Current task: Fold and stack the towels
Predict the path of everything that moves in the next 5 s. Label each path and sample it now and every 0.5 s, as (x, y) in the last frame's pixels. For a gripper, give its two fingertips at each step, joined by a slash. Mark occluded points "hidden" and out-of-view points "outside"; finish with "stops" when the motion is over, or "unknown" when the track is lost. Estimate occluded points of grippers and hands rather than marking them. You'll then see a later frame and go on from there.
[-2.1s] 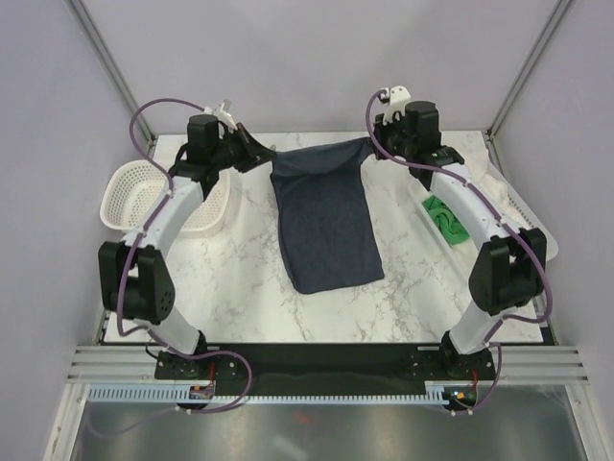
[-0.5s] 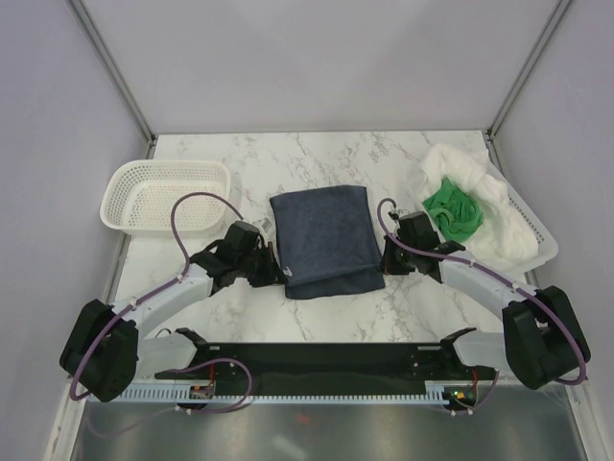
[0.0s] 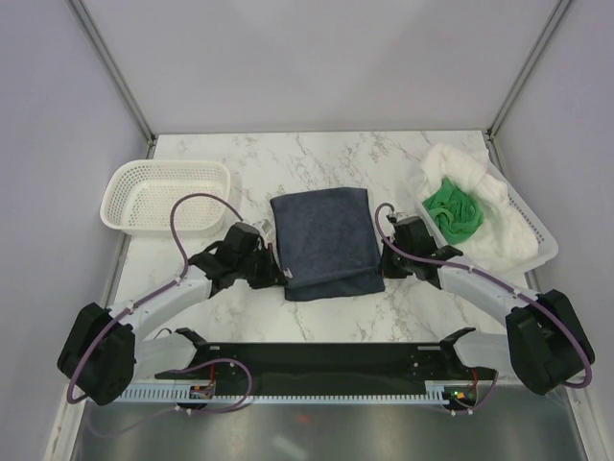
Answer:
robot's left gripper: (286, 282)/(286, 282) (288, 272)/(288, 272) (280, 301)/(280, 301) (276, 303)/(284, 301) (276, 293)/(288, 290) (282, 301)/(282, 300) (265, 292)/(278, 288) (279, 188)/(295, 187) (275, 192)/(289, 193) (270, 199)/(283, 200) (268, 206)/(281, 208)
robot's right gripper: (377, 271)/(377, 271) (380, 248)/(380, 248) (378, 281)/(378, 281) (378, 283)/(386, 284) (376, 258)/(386, 258) (370, 271)/(378, 272) (367, 265)/(381, 268) (350, 188)/(366, 187) (356, 195)/(369, 192) (357, 195)/(366, 192) (357, 198)/(364, 195)

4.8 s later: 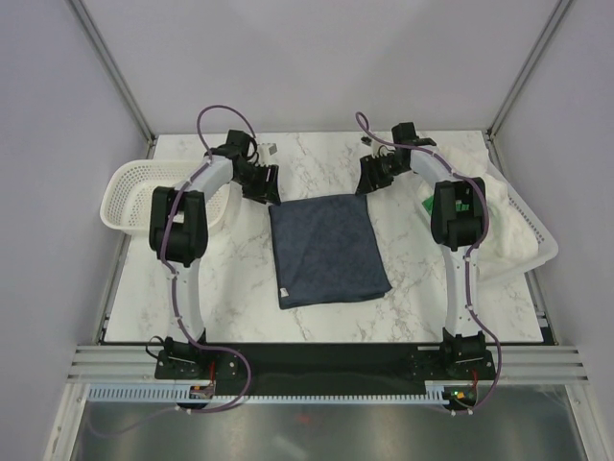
dark blue towel: (326, 252) (326, 252) (326, 252) (331, 214) (337, 177) (336, 217) (331, 232) (329, 238) (324, 250) (320, 228) (317, 216)
robot's left gripper: (267, 202)/(280, 204) (269, 206)/(278, 207) (275, 206)/(275, 206) (273, 159)/(273, 159) (272, 127)/(272, 127) (276, 164)/(276, 164) (277, 196)/(277, 196) (263, 203)/(263, 203) (274, 191)/(274, 191) (280, 174)/(280, 174) (272, 161)/(272, 161)
robot's right gripper: (356, 195)/(364, 192) (359, 198)/(364, 196) (363, 200)/(363, 200) (376, 146)/(376, 146) (404, 117)/(404, 117) (414, 139)/(414, 139) (378, 177)/(378, 177) (392, 203)/(392, 203) (376, 192)/(376, 192) (362, 172)/(362, 172) (356, 165)/(356, 165)

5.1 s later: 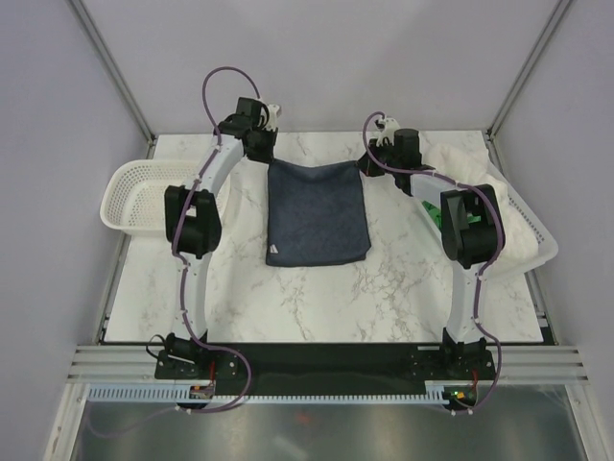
dark blue towel: (317, 215) (316, 214) (316, 217) (317, 222) (318, 231) (318, 235) (318, 237) stops
robot's left gripper: (273, 162)/(273, 162) (267, 166)/(267, 166) (268, 177)/(268, 177) (268, 176)/(268, 176) (268, 210)/(268, 210) (269, 221)/(269, 221) (268, 236)/(268, 236) (272, 253)/(272, 253) (268, 261)/(275, 263) (269, 236)/(281, 239) (277, 262)/(283, 262)
robot's right gripper: (357, 165)/(357, 165) (360, 165)/(360, 165) (361, 168)/(361, 168) (367, 175)/(367, 175) (367, 200)/(367, 200) (368, 217)/(368, 217) (368, 226)/(368, 226) (368, 241)/(368, 241) (367, 248)/(374, 247) (368, 232)/(373, 232) (366, 258)/(369, 259)

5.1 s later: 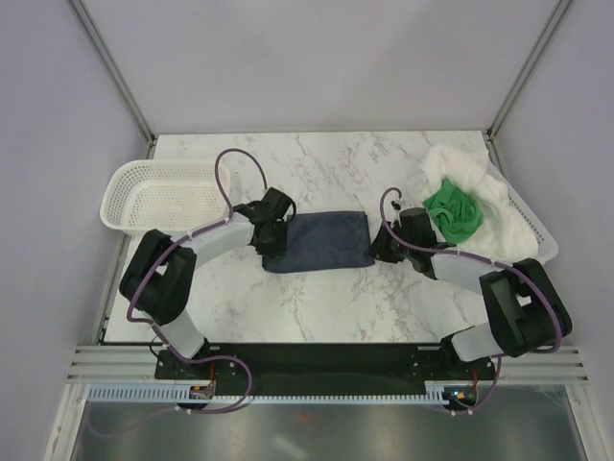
dark blue towel: (319, 241) (317, 240) (316, 238) (316, 238) (317, 238) (317, 237) (303, 230) (280, 219) (250, 204) (223, 192) (209, 189)
robot's left gripper: (274, 254)/(282, 254) (273, 229)/(280, 229) (273, 218)/(286, 218) (258, 232)/(276, 231) (266, 234)/(282, 231) (281, 232)/(281, 232) (269, 209)/(269, 209) (245, 196)/(245, 196) (206, 173)/(206, 173) (180, 172)/(180, 172) (167, 182)/(167, 182)
robot's right gripper: (365, 252)/(369, 253) (355, 218)/(358, 218) (357, 216)/(361, 217) (343, 190)/(361, 190) (343, 182)/(363, 181) (343, 183)/(363, 181) (345, 182)/(365, 180) stops

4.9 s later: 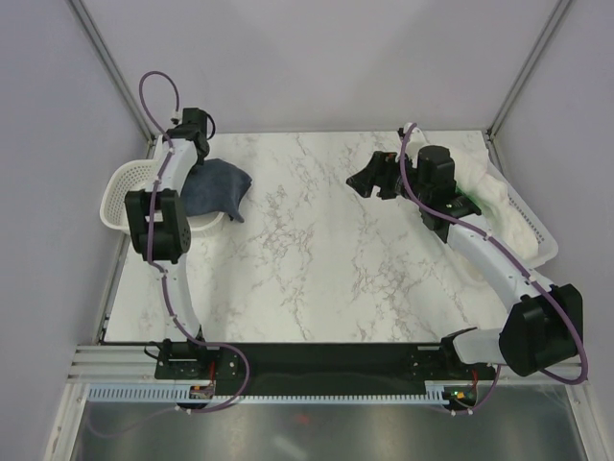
dark blue towel: (210, 189) (199, 190) (187, 196) (179, 200) stops
green towel: (453, 211) (453, 211) (453, 211) (453, 211) (453, 211) (453, 211) (454, 211) (447, 195) (410, 155) (339, 198) (324, 239)
robot's left gripper: (168, 179)/(168, 179) (154, 188)/(154, 188) (154, 195)/(154, 195) (146, 186)/(148, 186) (136, 169)/(160, 170) (240, 160)/(275, 165) (278, 209)/(307, 217) (277, 207)/(306, 216) (272, 188)/(300, 198) (271, 204)/(298, 211) (278, 225)/(305, 225)
robot's right gripper: (348, 180)/(369, 179) (347, 180)/(367, 179) (346, 182)/(366, 180) (347, 182)/(367, 180) (354, 175)/(375, 175) (421, 152)/(448, 164) (434, 208)/(459, 221) (466, 170)/(466, 170) (417, 96)/(417, 96) (347, 167)/(347, 167) (370, 203)/(384, 207)

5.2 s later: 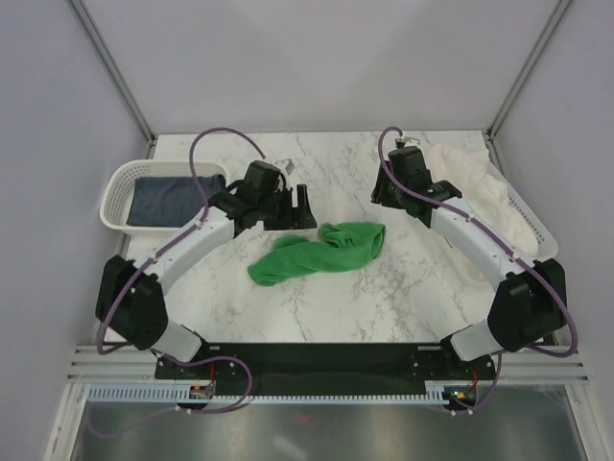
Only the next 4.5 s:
robot's left gripper: (292, 226)/(315, 225) (324, 239)/(340, 235) (323, 247)/(331, 244) (320, 250)/(328, 247) (316, 241)/(331, 235) (319, 238)/(333, 235) (318, 218)/(334, 218) (333, 196)/(341, 200) (342, 215)/(346, 220) (336, 214)/(337, 218)
robot's right gripper: (373, 195)/(386, 198) (358, 239)/(369, 240) (345, 237)/(354, 235) (347, 241)/(356, 240) (356, 224)/(356, 224) (365, 212)/(365, 212) (373, 217)/(373, 217) (365, 220)/(365, 220) stops

